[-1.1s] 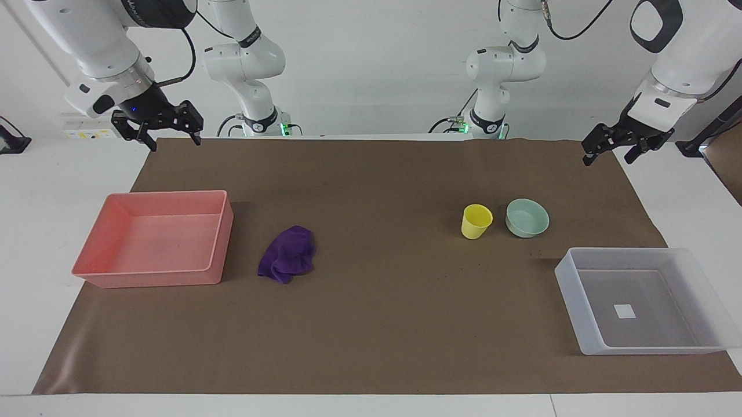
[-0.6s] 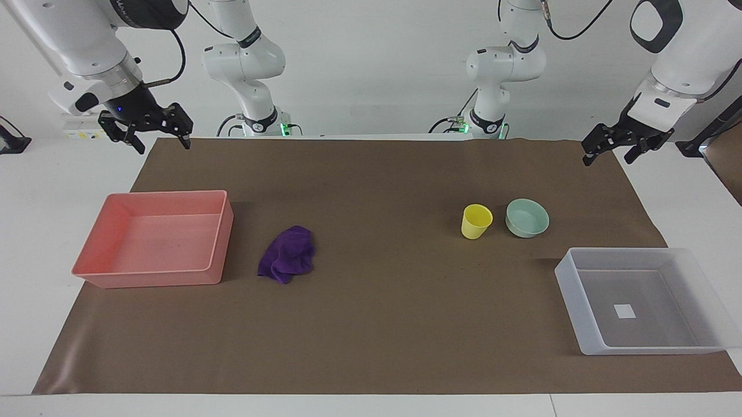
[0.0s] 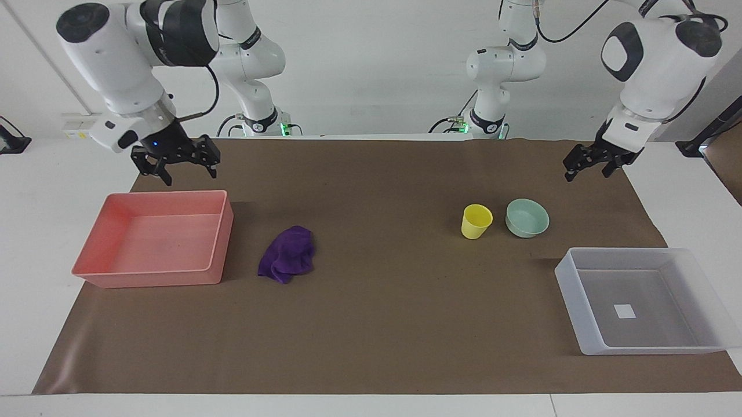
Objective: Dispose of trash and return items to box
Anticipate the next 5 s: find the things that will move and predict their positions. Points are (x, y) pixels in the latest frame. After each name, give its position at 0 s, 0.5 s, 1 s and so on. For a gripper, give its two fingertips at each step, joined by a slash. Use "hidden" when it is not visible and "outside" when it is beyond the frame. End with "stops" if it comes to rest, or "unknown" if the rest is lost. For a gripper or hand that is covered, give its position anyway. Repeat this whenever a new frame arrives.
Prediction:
purple cloth: (288, 254) (288, 254) (288, 254) (286, 253) (266, 232) (215, 205) (179, 211) (177, 230) (181, 237) stops
mint green bowl: (526, 218) (526, 218) (517, 220) (526, 208) (590, 235) (619, 292) (612, 308) stops
robot's left gripper: (569, 179)/(603, 175) (526, 206)/(552, 199) (526, 218)/(530, 217) (542, 204)/(543, 203) (607, 225)/(608, 225) (623, 292)/(624, 291) (629, 294)/(638, 283) (531, 224)/(562, 213) (480, 214)/(509, 207) (482, 217)/(497, 213) (492, 218)/(493, 218)
robot's right gripper: (172, 183)/(213, 177) (230, 247)/(267, 240) (267, 265)/(296, 258) (280, 263)/(287, 262) (266, 245)/(269, 245) (201, 199)/(205, 199) (165, 216)/(169, 216) (164, 234)/(174, 232) (161, 226)/(195, 219) (169, 176)/(207, 173) (161, 140)/(201, 135)

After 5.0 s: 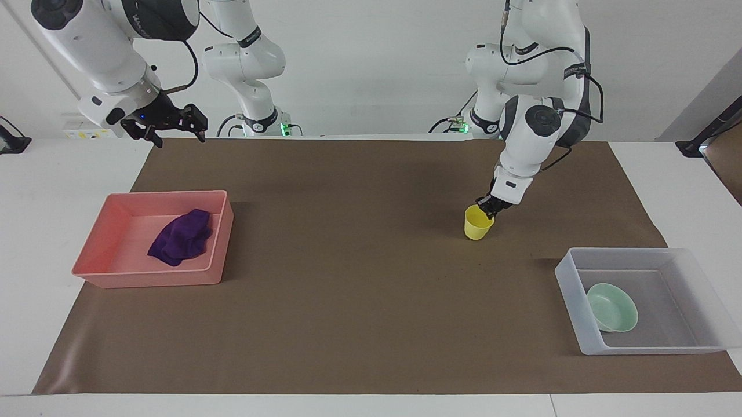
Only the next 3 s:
yellow cup: (479, 222) (565, 241) (634, 277) (630, 301) (625, 306) stops
robot's left gripper: (490, 218)/(491, 217) (587, 222)/(587, 221) (647, 267)/(648, 267) (633, 290)/(635, 287) (627, 271)/(641, 252) (569, 158)/(598, 149) (589, 155)/(627, 152)
robot's right gripper: (162, 143)/(201, 139) (153, 131)/(194, 126) (159, 135)/(201, 129) stops

